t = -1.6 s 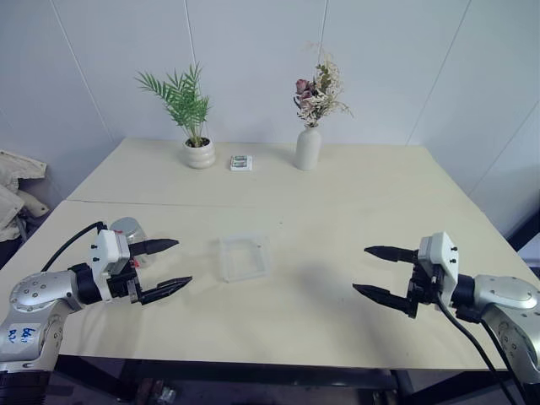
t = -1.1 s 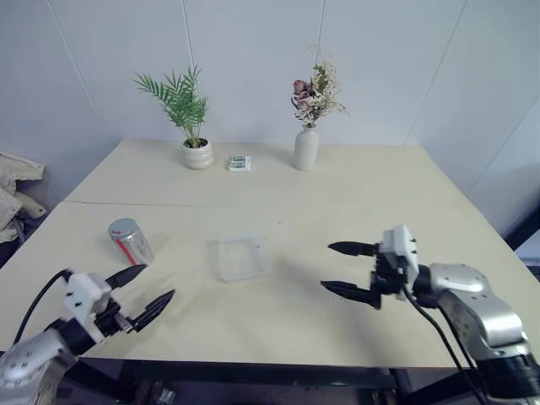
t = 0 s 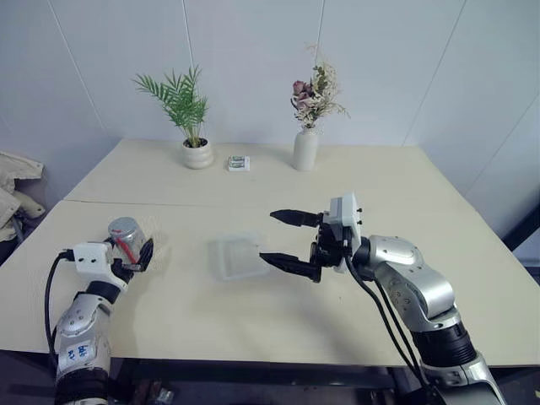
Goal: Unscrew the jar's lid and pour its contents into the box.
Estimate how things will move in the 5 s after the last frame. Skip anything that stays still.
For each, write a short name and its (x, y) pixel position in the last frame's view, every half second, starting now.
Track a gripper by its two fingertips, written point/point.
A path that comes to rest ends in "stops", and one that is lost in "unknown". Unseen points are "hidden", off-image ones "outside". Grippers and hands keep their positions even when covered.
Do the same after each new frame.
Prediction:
silver jar with red marking: (131, 242) (149, 232) (168, 222) (213, 233) (245, 251) (247, 250) (247, 253) (253, 269) (258, 278) (261, 265) (262, 262)
gray lid with red arrow: (122, 227) (141, 216) (160, 205) (210, 215) (245, 231) (247, 230) (247, 233) (255, 247) (258, 256) (259, 242) (260, 240)
left gripper: (115, 236)/(152, 238) (136, 225)/(169, 227) (157, 214)/(186, 216) (207, 222)/(228, 233) (241, 237)/(256, 257) (244, 235)/(259, 256) (245, 238)/(259, 259) (256, 252)/(267, 277) (264, 259)/(273, 286) (265, 248)/(276, 271) (266, 246)/(277, 267)
right gripper: (269, 214)/(258, 255) (273, 211)/(259, 249) (276, 208)/(260, 243) (268, 208)/(248, 239) (254, 214)/(230, 241) (249, 216)/(228, 239) (244, 221)/(230, 243) (243, 235)/(242, 263) (243, 234)/(247, 273) (240, 221)/(235, 260) (240, 215)/(230, 251)

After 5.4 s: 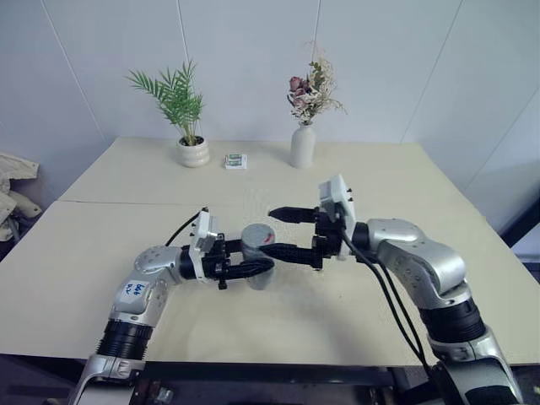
right gripper: (267, 213)/(258, 248) (310, 208)/(298, 235) (256, 219)/(244, 252) (249, 217)/(236, 252) (264, 216)/(252, 249) (283, 207)/(271, 238) (276, 209)/(265, 243) (250, 218)/(239, 254) (248, 218)/(235, 253) (267, 217)/(253, 249) (286, 216)/(271, 245)

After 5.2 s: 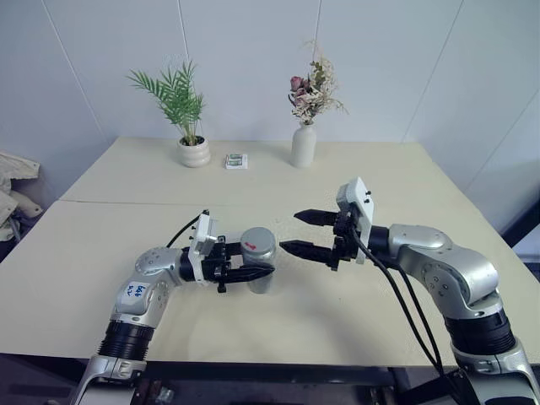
silver jar with red marking: (259, 262) (259, 262) (259, 262) (259, 262) (251, 257) (241, 251) (231, 244) (220, 231) (201, 214) (187, 202) (203, 206)
gray lid with red arrow: (257, 240) (257, 240) (258, 240) (259, 240) (296, 235) (343, 227) (380, 228) (379, 256) (379, 258) stops
left gripper: (264, 246)/(275, 269) (264, 246)/(275, 269) (264, 246)/(275, 269) (264, 246)/(276, 269) (255, 242)/(268, 263) (244, 237)/(258, 256) (233, 230)/(249, 247) (221, 218)/(238, 232) (202, 203)/(219, 215) (186, 191)/(204, 201) (202, 194)/(219, 210)
right gripper: (294, 215)/(278, 244) (282, 220)/(272, 252) (260, 220)/(249, 255) (252, 223)/(242, 256) (291, 220)/(279, 245) (340, 216)/(325, 232) (379, 219)/(363, 227) (384, 242)/(365, 250) (387, 224)/(368, 249) (381, 217)/(371, 261) (369, 215)/(358, 257)

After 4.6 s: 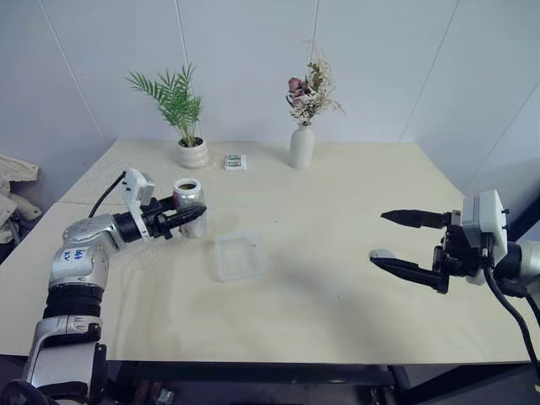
silver jar with red marking: (191, 208) (206, 205) (219, 175) (237, 195) (210, 203) (153, 219) (127, 227) (128, 229) (125, 231) (121, 234) (119, 237)
left gripper: (190, 197)/(207, 208) (205, 193)/(221, 211) (224, 170)/(237, 177) (245, 194)/(255, 199) (217, 195)/(222, 210) (142, 208)/(165, 215) (108, 216)/(140, 217) (107, 218)/(142, 218) (88, 219)/(128, 221) (106, 225)/(137, 242) (159, 235)/(171, 274)
right gripper: (381, 215)/(370, 259) (366, 215)/(355, 257) (356, 211)/(343, 250) (340, 204)/(327, 239) (333, 198)/(320, 233) (303, 199)/(291, 236) (287, 203)/(277, 241) (288, 207)/(278, 246) (289, 209)/(279, 249) (308, 218)/(302, 259) (341, 230)/(339, 273)

